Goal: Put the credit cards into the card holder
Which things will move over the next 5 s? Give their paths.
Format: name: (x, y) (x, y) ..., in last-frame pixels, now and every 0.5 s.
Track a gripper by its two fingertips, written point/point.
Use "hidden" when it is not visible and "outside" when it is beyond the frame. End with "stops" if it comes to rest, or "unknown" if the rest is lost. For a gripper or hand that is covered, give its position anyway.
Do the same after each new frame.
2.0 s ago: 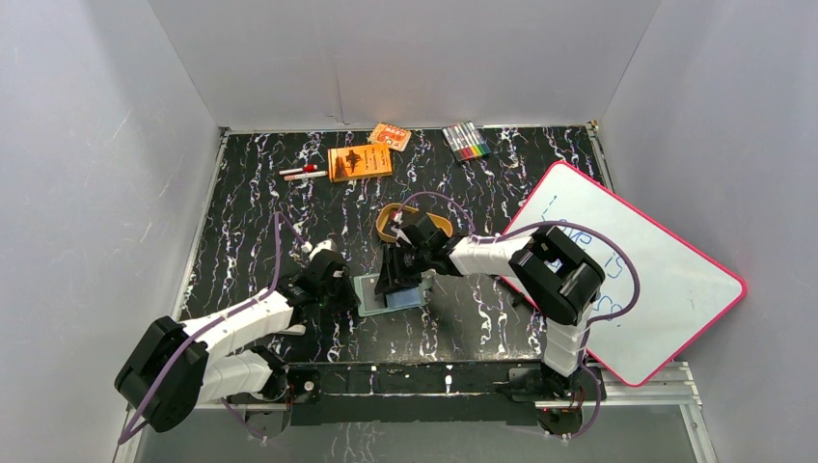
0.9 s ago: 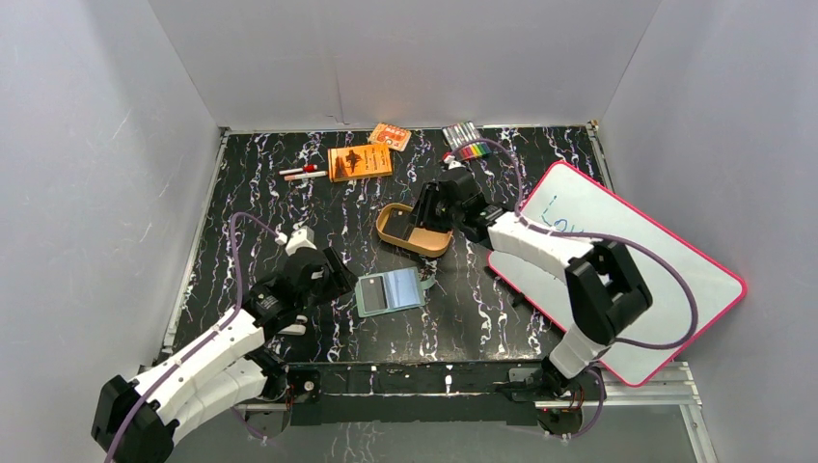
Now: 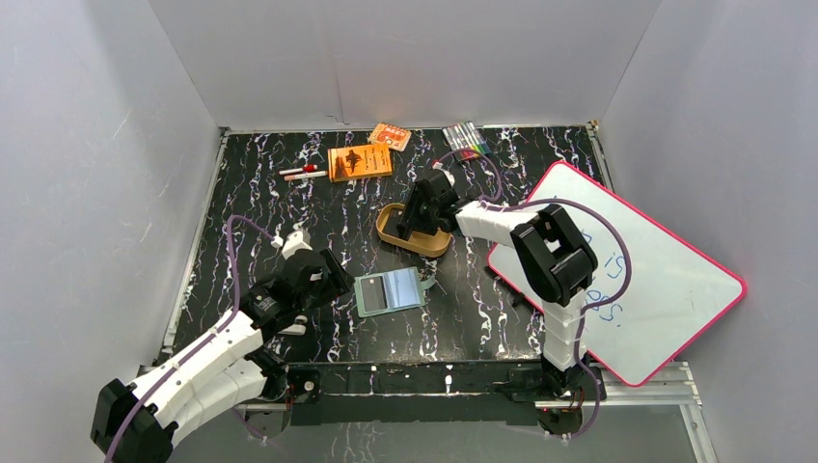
black credit card: (399, 225) (399, 225) (400, 225) (402, 224) (405, 222) (407, 216) (403, 207) (412, 242) (419, 279) (413, 293) (416, 291)
robot's left gripper: (333, 288)/(352, 278) (332, 289)/(352, 279) (332, 290)/(352, 280) (332, 289)/(352, 279) (333, 289)/(352, 279) (330, 287)/(350, 277) (330, 282)/(349, 271) (342, 280)/(360, 272) (357, 288)/(373, 282) stops
robot's right gripper: (400, 222)/(414, 227) (402, 224)/(409, 227) (408, 226)/(411, 227) (410, 223)/(410, 223) (410, 221)/(410, 221) (412, 207)/(412, 207) (411, 202)/(411, 202) (421, 229)/(421, 229) (427, 276)/(427, 276) (420, 287)/(420, 287) (418, 283)/(418, 283)

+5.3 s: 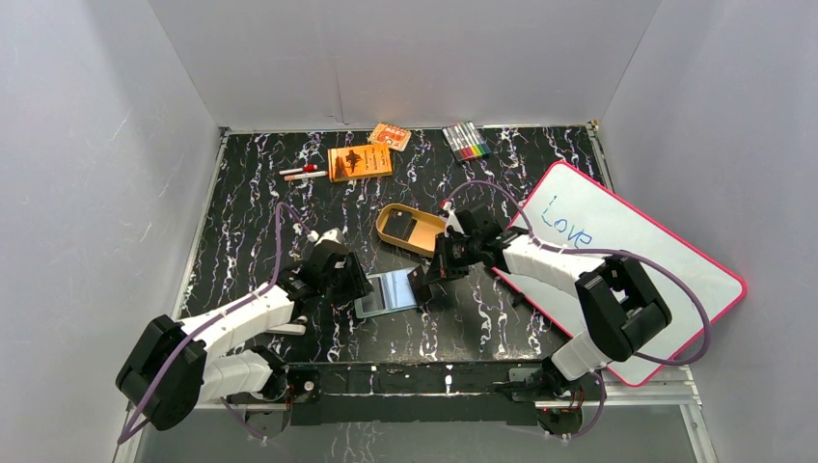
black credit card: (419, 287) (420, 291) (422, 295) (416, 300) stops
robot's left gripper: (358, 293)/(371, 288) (358, 293)/(371, 289) (358, 293)/(371, 288) (362, 293)/(374, 289) (363, 295)/(376, 290) (357, 295)/(373, 290) (342, 291)/(358, 285) (338, 297)/(355, 291) stops
robot's right gripper: (425, 281)/(425, 281) (428, 288)/(428, 288) (428, 290)/(428, 290) (421, 293)/(421, 293) (410, 293)/(410, 293) (416, 294)/(416, 294) (418, 292)/(418, 292) (419, 294)/(419, 294) (415, 298)/(415, 298) (418, 289)/(418, 289) (421, 294)/(421, 294)

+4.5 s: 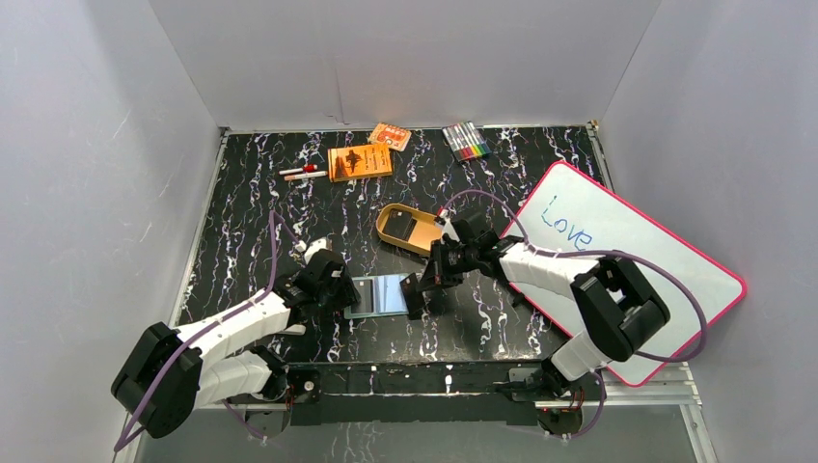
robot's left gripper: (344, 301)/(358, 295) (343, 301)/(357, 296) (344, 301)/(358, 296) (338, 298)/(359, 291) (365, 283)/(387, 278) (378, 292)/(396, 289) (384, 291)/(391, 289) (368, 287)/(386, 284) (372, 287)/(392, 284) (378, 287)/(390, 285) (379, 287)/(382, 287)
robot's right gripper: (418, 288)/(418, 288) (421, 294)/(421, 294) (415, 297)/(415, 297) (411, 296)/(411, 296) (410, 297)/(410, 297) (405, 294)/(405, 294) stops

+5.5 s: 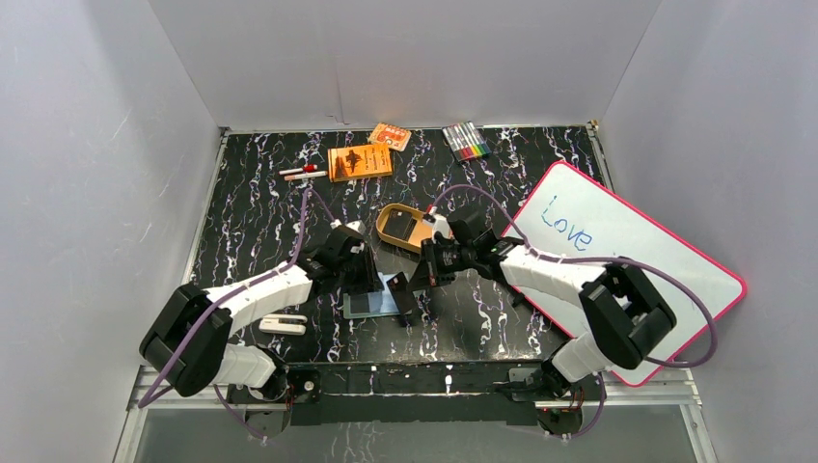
black credit card: (403, 295) (405, 298) (407, 296) (404, 305) (405, 307) (396, 301) (387, 294) (381, 291) (381, 293) (378, 294) (374, 293)
robot's left gripper: (375, 289)/(383, 287) (370, 288)/(382, 285) (369, 284)/(385, 281) (367, 285)/(384, 282) (346, 273)/(368, 267) (353, 294)/(359, 292) (345, 293)/(350, 291) (338, 297)/(343, 295) stops
robot's right gripper: (407, 288)/(407, 288) (411, 291)/(411, 291) (414, 289)/(414, 289) (409, 298)/(409, 298) (410, 301)/(410, 301) (398, 284)/(398, 284) (387, 284)/(387, 284) (387, 287)/(387, 287) (389, 290)/(389, 290) (384, 290)/(384, 290) (380, 289)/(380, 289)

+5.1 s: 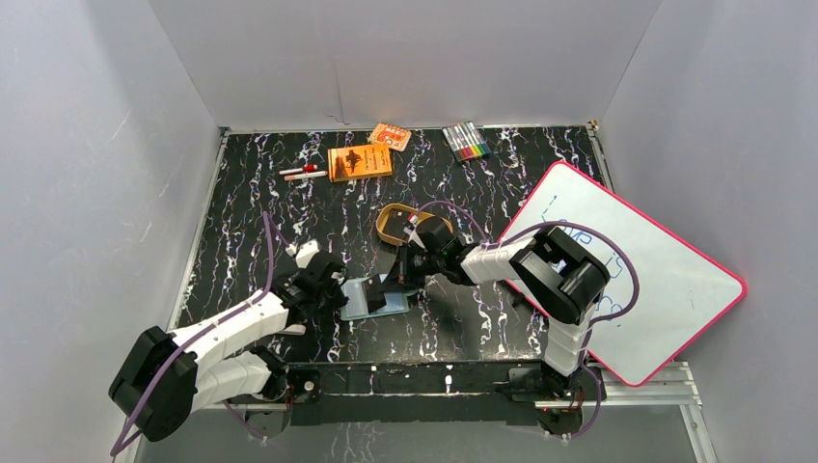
black credit card: (373, 293) (372, 293) (368, 295) (364, 298) stops
robot's left gripper: (339, 300)/(343, 298) (339, 301)/(343, 299) (339, 301)/(343, 300) (339, 302)/(343, 300) (340, 303)/(343, 302) (340, 303)/(344, 302) (341, 305)/(344, 303) (338, 304)/(342, 302) (333, 290)/(349, 282) (339, 288)/(357, 279) (339, 287)/(357, 278)
robot's right gripper: (380, 288)/(380, 288) (379, 289)/(379, 289) (375, 293)/(375, 293) (371, 294)/(371, 294) (368, 298)/(369, 298) (366, 297)/(374, 299) (360, 299)/(368, 301) (359, 298)/(372, 299) (394, 253)/(407, 253) (411, 228)/(424, 233) (403, 223)/(419, 233)

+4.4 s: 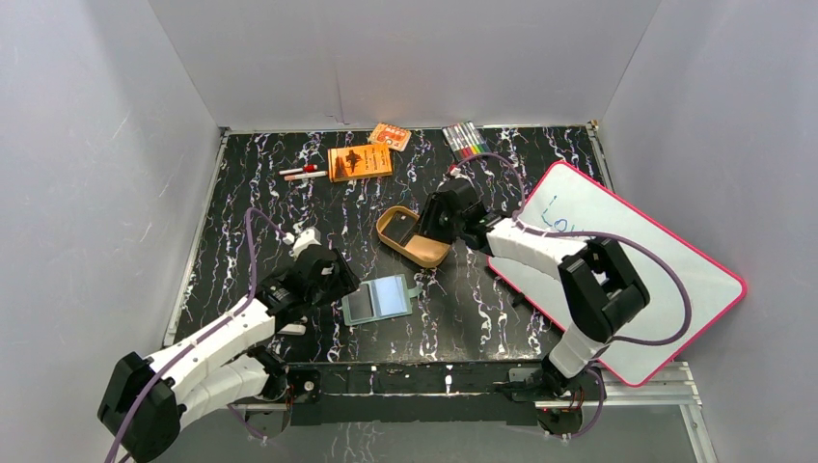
black credit card: (399, 228) (399, 228) (399, 228) (399, 228) (399, 228) (400, 228) (402, 228) (409, 220) (417, 203) (415, 228) (423, 292)
robot's right gripper: (413, 230)/(426, 234) (405, 225)/(421, 235) (402, 226)/(416, 235) (405, 229)/(413, 234) (407, 230)/(411, 232) (410, 232)/(412, 233) (411, 227)/(411, 227) (418, 224)/(418, 224) (430, 197)/(430, 197) (423, 211)/(423, 211) (430, 290)/(430, 290)

